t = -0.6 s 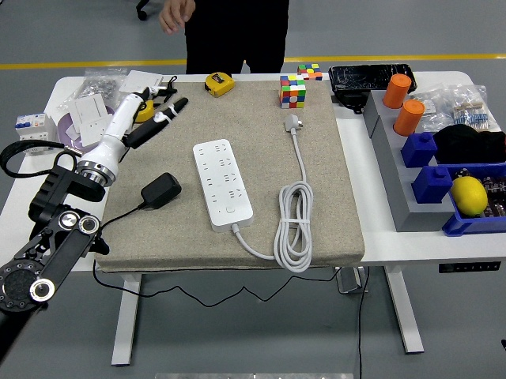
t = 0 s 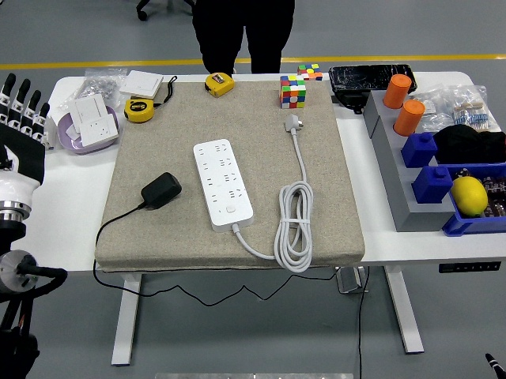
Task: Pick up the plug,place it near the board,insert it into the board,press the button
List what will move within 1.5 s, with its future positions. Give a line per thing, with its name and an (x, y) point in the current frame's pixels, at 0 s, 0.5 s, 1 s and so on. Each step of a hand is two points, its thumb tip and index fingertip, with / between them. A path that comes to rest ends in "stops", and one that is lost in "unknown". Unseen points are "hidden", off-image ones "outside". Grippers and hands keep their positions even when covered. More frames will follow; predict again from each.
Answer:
right robot hand: (487, 355)/(504, 365) (483, 366)/(504, 375) outside outside

